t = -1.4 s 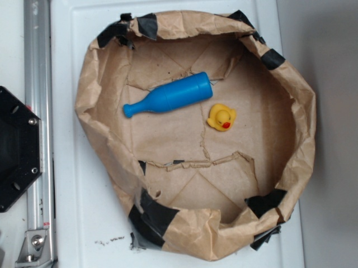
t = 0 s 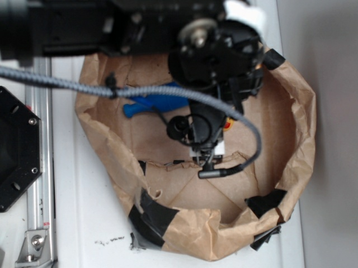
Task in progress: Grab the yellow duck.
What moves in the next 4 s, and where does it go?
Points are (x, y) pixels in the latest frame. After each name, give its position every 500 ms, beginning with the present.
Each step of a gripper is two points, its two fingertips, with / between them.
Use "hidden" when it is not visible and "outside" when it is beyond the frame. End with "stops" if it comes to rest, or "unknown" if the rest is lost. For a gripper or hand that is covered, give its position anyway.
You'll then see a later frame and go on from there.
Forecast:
yellow rubber duck: (222, 117) (224, 115) (226, 113) (228, 111) (230, 111) (232, 110) (236, 109) (237, 106) (235, 104)
black robot gripper: (207, 146)/(217, 78) (210, 138)/(220, 82) (213, 130)/(224, 86) (216, 124)/(227, 89) (218, 128)/(230, 90) (219, 132)/(233, 90) (230, 124)/(239, 95) (235, 118)/(242, 95) (234, 115)/(240, 93)

